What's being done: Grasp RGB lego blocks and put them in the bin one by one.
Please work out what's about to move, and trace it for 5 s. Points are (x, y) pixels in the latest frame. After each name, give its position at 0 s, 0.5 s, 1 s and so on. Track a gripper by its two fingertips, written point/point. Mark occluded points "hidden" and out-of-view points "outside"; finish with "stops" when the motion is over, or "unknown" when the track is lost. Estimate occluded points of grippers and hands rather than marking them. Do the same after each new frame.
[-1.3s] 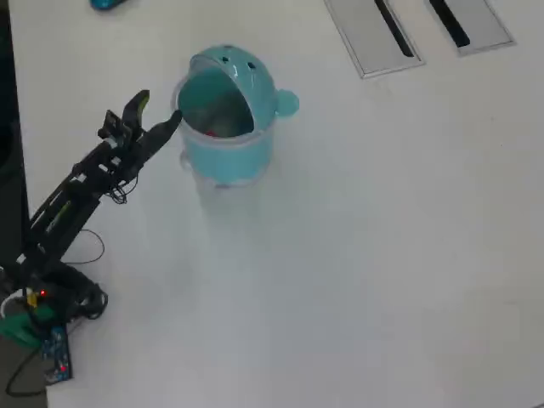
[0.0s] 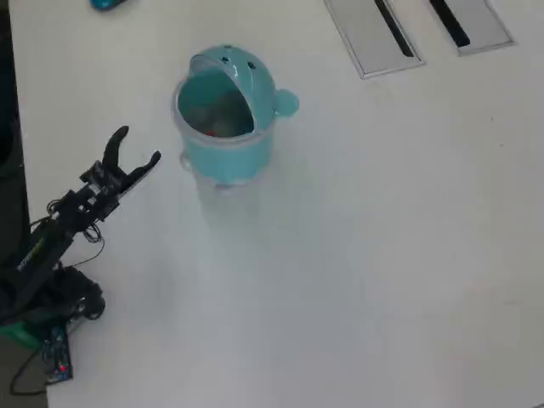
gripper: (134, 126)/(154, 145) (148, 137)/(165, 157) (164, 154)/(179, 174) (176, 181)/(189, 201) (180, 201)/(190, 220) (180, 220)/(187, 238) (178, 232)/(183, 249) (178, 237)/(181, 252) (182, 250)/(178, 266) (180, 258)/(172, 272) (177, 263)/(166, 276)

